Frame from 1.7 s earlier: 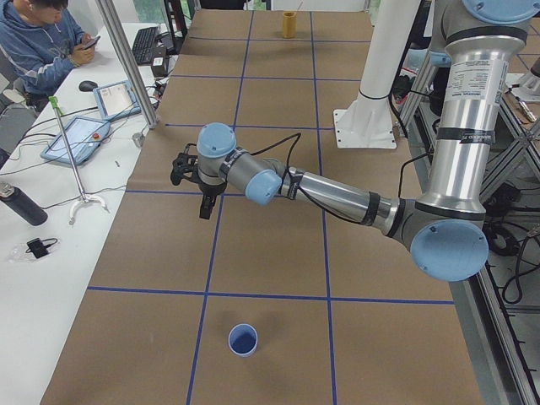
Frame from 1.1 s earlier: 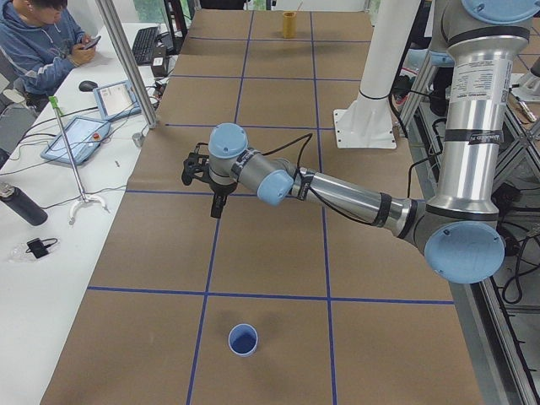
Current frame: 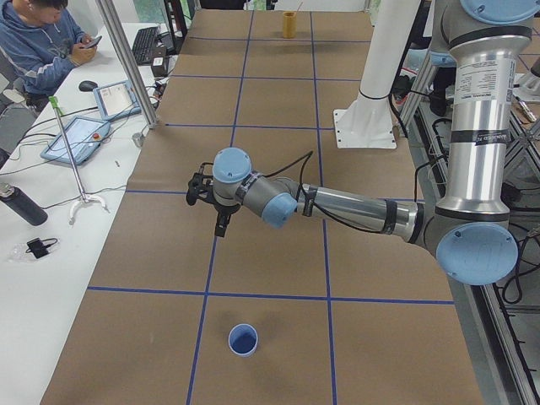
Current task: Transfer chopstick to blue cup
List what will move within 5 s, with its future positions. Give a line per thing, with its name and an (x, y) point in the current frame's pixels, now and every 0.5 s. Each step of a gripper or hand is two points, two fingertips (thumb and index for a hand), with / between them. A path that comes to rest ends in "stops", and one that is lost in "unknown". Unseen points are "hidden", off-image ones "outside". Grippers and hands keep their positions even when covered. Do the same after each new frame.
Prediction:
hand on the left: (89, 46)/(95, 48) (88, 46)/(95, 48) (88, 46)/(95, 48) (88, 46)/(95, 48) (88, 46)/(95, 48) (88, 46)/(95, 48) (88, 46)/(95, 48) (89, 59)/(96, 60) (89, 73)/(97, 73) (90, 86)/(97, 84) (90, 86)/(97, 85)
hand on the right: (88, 39)/(93, 40) (88, 38)/(92, 40) (88, 38)/(92, 40) (88, 38)/(92, 40) (88, 39)/(92, 40) (88, 39)/(92, 40) (88, 38)/(92, 40) (91, 37)/(95, 41) (95, 36)/(98, 42) stops
robot's left gripper: (220, 235)/(229, 209) (207, 294)/(224, 269) (231, 356)/(246, 326) (246, 372)/(258, 339) (238, 364)/(250, 331) (229, 371)/(241, 337) (230, 375)/(240, 340) (234, 379)/(243, 344) (237, 378)/(245, 344) (237, 374)/(245, 343) (234, 345)/(236, 338)

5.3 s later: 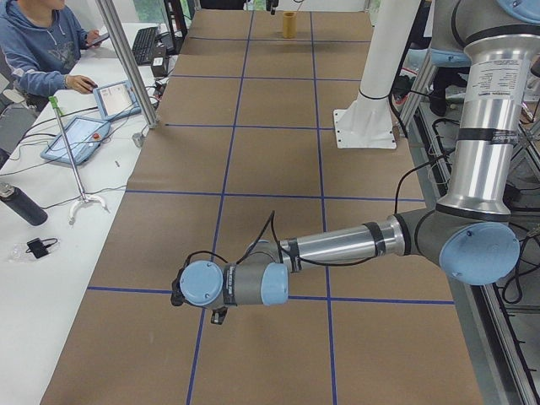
blue cup: hidden hidden (226, 141) (231, 132) (237, 122) (242, 115) (244, 117) hidden hidden hidden hidden
smartphone: (99, 40) (99, 40) (99, 40) (96, 39) (91, 38) (88, 38) (88, 39) (88, 39) (88, 40) (89, 39) (89, 26)
hand on the left: (90, 86)/(97, 85) (90, 86)/(97, 85) (90, 86)/(96, 85) (87, 73)/(95, 72) (85, 55)/(93, 56) (83, 43)/(92, 45) (82, 44)/(92, 45) (82, 43)/(92, 46) (83, 41)/(93, 48) (85, 38)/(93, 47) (86, 26)/(94, 31)
hand on the right: (97, 35)/(100, 42) (97, 35)/(100, 42) (98, 35)/(100, 42) (94, 35)/(97, 41) (89, 35)/(93, 39) (85, 36)/(89, 38) (85, 36)/(89, 38) (84, 36)/(88, 38) (83, 36)/(87, 39) (83, 35)/(87, 37) (82, 26)/(87, 27)
robot's left gripper: (228, 305)/(228, 303) (211, 235)/(211, 234) (217, 155)/(217, 154) (233, 122)/(234, 121) (238, 111)/(238, 110) (242, 114)/(242, 113) (244, 116)/(244, 113) (241, 118)/(242, 103) (234, 141)/(235, 123) (229, 158)/(232, 140) (229, 156)/(232, 137)
robot's right gripper: (273, 16)/(269, 12) (273, 16)/(269, 13) (272, 17)/(268, 13) (269, 18)/(266, 14) (268, 18)/(265, 15) (268, 18)/(265, 15) (268, 17)/(264, 14) (268, 17)/(265, 14) (268, 11)/(267, 8) (278, 9)/(277, 4) (288, 3)/outside

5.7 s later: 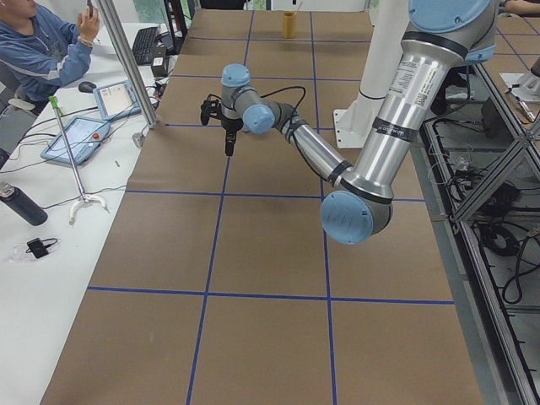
pink chopstick: (294, 17) (294, 17) (294, 17) (294, 17) (293, 16) (290, 13) (287, 10) (283, 8) (279, 6) (260, 13) (242, 21)
smartphone: (89, 8) (81, 6) (71, 7) (61, 8) (54, 9) (55, 9) (55, 9) (55, 9) (56, 9) (64, 26) (72, 44)
hand on the left: (88, 9)/(95, 9) (79, 9)/(87, 9) (69, 9)/(77, 9) (59, 10)/(67, 9) (52, 9)/(60, 8) (52, 9)/(60, 9) (52, 9)/(61, 9) (52, 9)/(61, 9) (52, 9)/(62, 9) (59, 26)/(68, 29) (65, 43)/(74, 49)
hand on the right: (81, 14)/(86, 13) (72, 16)/(78, 13) (63, 18)/(68, 14) (54, 20)/(58, 15) (47, 21)/(51, 16) (47, 21)/(51, 16) (46, 20)/(51, 16) (46, 20)/(51, 16) (46, 20)/(51, 16) (57, 29)/(63, 27) (69, 38)/(75, 38)
robot's right gripper: (295, 5)/outside (298, 7)/(299, 2) (302, 8)/(303, 4) (302, 8)/(303, 7) (301, 7)/(301, 6) (298, 2)/(298, 1) outside outside outside outside outside

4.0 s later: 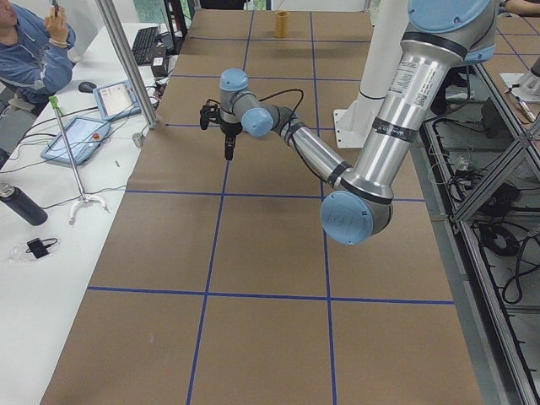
pink chopstick: (278, 6) (260, 14) (241, 21) (233, 42) (230, 64) (238, 76) (245, 87) (247, 90) (248, 94) (249, 99) (250, 104)
smartphone: (56, 9) (64, 27) (72, 44) (75, 49) stops
hand on the left: (52, 9)/(62, 9) (59, 26)/(68, 29) (65, 44)/(75, 50) (68, 48)/(78, 55) stops
hand on the right: (46, 20)/(51, 16) (58, 29)/(64, 27) (69, 39)/(76, 38) (73, 42)/(79, 42) (73, 44)/(79, 45) stops
robot's left gripper: (229, 160)/(232, 141) (229, 160)/(232, 141) (229, 164)/(232, 146) (228, 173)/(233, 155) (226, 176)/(231, 158) stops
robot's right gripper: outside outside outside (239, 29)/(239, 29) (241, 47)/(241, 47) (249, 60)/(250, 60) (251, 67)/(251, 66) (253, 69)/(253, 69) (253, 74)/(254, 74) (252, 78)/(253, 77) (251, 79)/(253, 75)

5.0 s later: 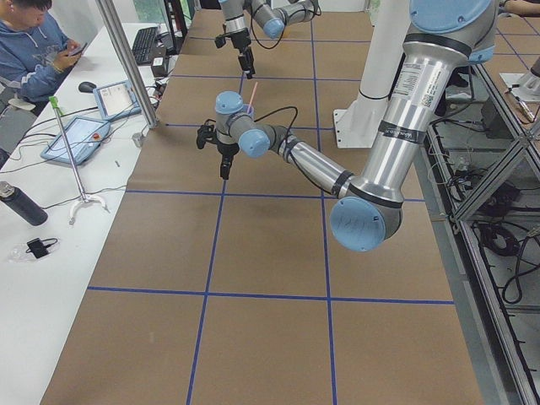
robot's left gripper: (226, 179)/(231, 160) (224, 179)/(229, 161) (216, 183)/(223, 165) (210, 203)/(220, 183) (203, 230)/(214, 206) (204, 242)/(216, 217) (206, 243)/(217, 219) (204, 243)/(215, 218) (201, 235)/(210, 209) (198, 246)/(207, 221) (203, 243)/(212, 218)
robot's right gripper: (251, 79)/(253, 76) (241, 54)/(245, 50) (240, 29)/(240, 24) (252, 19)/(250, 12) (260, 14)/(259, 8) stops

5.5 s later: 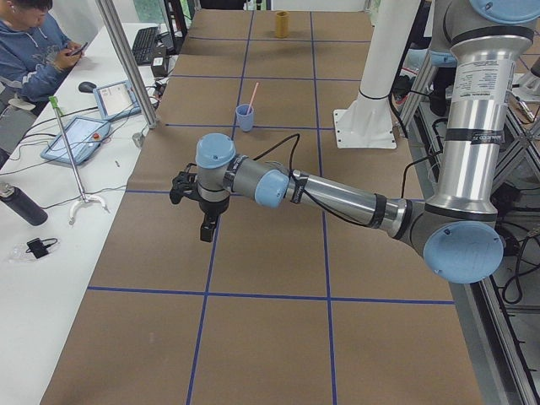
green-handled reacher tool: (73, 161) (73, 161) (73, 161) (73, 161) (73, 161) (73, 161) (67, 148) (53, 119) (40, 90) (88, 79) (164, 77)
smartphone: (77, 51) (78, 51) (79, 51) (74, 55) (70, 58) (62, 60) (57, 60) hidden hidden hidden hidden
hand on the left: (72, 50)/(81, 55) (73, 52)/(82, 56) (73, 54)/(82, 58) (69, 59)/(78, 61) (64, 63)/(74, 65) (59, 66)/(67, 68) (48, 72)/(55, 74) (34, 81)/(40, 85) (20, 90)/(25, 95) (48, 87)/(51, 93) (94, 79)/(95, 84)
hand on the right: (75, 46)/(81, 46) (76, 46)/(81, 47) (76, 46)/(82, 48) (71, 50)/(76, 52) (66, 54)/(71, 56) (58, 57)/(62, 58) (52, 60)/(56, 62) (53, 65)/(57, 68) (54, 70)/(57, 74) outside outside
robot's left gripper: (209, 238)/(218, 213) (211, 230)/(221, 205) (220, 239)/(230, 214) (225, 244)/(235, 218) (225, 244)/(236, 218) (223, 249)/(233, 223) (223, 249)/(233, 224) (225, 246)/(235, 221) (227, 242)/(237, 217) stops

